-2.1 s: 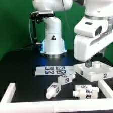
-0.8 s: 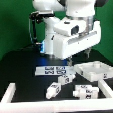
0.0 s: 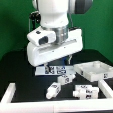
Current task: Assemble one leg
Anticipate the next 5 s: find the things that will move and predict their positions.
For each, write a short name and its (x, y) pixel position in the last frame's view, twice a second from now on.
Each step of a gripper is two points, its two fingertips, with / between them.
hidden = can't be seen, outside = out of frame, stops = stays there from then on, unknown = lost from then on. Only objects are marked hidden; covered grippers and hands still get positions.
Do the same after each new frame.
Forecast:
white table leg with tags: (53, 90) (53, 90) (53, 90) (53, 90) (53, 90) (50, 90) (44, 88) (30, 86) stops
gripper: (50, 71)/(65, 65) (50, 71)/(65, 66) (48, 75)/(65, 73) (48, 77)/(65, 78) (46, 90)/(63, 91) (49, 91)/(59, 91) (38, 89)/(45, 88) (26, 86)/(33, 86) (26, 85)/(38, 85) (35, 77)/(50, 78) (47, 78)/(62, 80)

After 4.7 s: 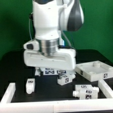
white table leg with tags: (66, 79) (66, 79) (66, 79) (64, 79) (62, 78) (45, 74) (40, 73) stops
gripper: (43, 77)/(58, 79) (47, 78)/(63, 80) (59, 76)/(72, 79) (59, 78)/(69, 81) (61, 79)/(66, 80) (42, 73)/(47, 74) (38, 73)/(43, 74) (34, 73)/(46, 74) (41, 68)/(54, 69) (46, 70)/(60, 72) (57, 72)/(73, 73)

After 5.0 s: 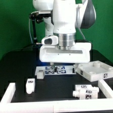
white table leg with tags: (86, 89) (86, 89) (86, 89) (86, 89) (86, 89) (86, 89) (89, 90) (90, 91) (87, 88) (82, 83) (77, 78)
gripper: (57, 72)/(73, 73) (58, 74)/(73, 73) (70, 79)/(82, 76) (71, 80)/(80, 77) (74, 88)/(83, 83) (77, 89)/(85, 84) (77, 89)/(85, 85) (79, 88)/(83, 86) (78, 85)/(82, 83) (69, 75)/(74, 74) (67, 74)/(72, 72)

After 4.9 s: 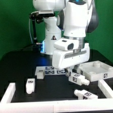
white table leg with tags: (78, 79) (69, 76) (60, 73) (56, 72) stops
gripper: (69, 75)/(73, 74) (58, 68)/(62, 67) (54, 69)/(59, 67) (49, 69)/(54, 68) (47, 69)/(56, 68) (54, 69)/(67, 66) (54, 69)/(66, 67) (63, 77)/(76, 74) (63, 79)/(76, 76) (71, 88)/(86, 85) (72, 89)/(87, 86)

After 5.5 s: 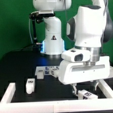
white table leg with tags: (86, 96) (88, 96) (89, 96) (83, 86) (81, 78) (68, 70) (68, 69) (67, 68) (66, 67) (66, 70) (67, 71)
gripper: (77, 94)/(91, 91) (79, 97)/(93, 94) (83, 96)/(89, 94) (75, 80)/(81, 79) (75, 77)/(82, 77) (64, 70)/(70, 69) (64, 70)/(70, 70) (63, 66)/(69, 65) (62, 66)/(67, 66) (61, 69)/(67, 69) (62, 70)/(68, 70)

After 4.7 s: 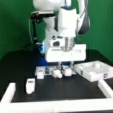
white table leg with tags: (67, 70) (67, 71) (68, 72) (69, 73) (70, 73) stops
white square tabletop: (95, 71) (95, 71) (95, 71) (95, 71) (97, 70) (97, 70) (97, 70) (98, 70) (95, 64) (90, 58) (82, 57)
gripper: (62, 70)/(68, 69) (62, 71)/(68, 70) (64, 72)/(70, 71) (62, 72)/(72, 71) (67, 64)/(80, 63) (75, 67)/(88, 65) (78, 71)/(90, 70) (82, 71)/(86, 70) (78, 65)/(79, 65) (73, 56)/(74, 56) (67, 55)/(68, 55)

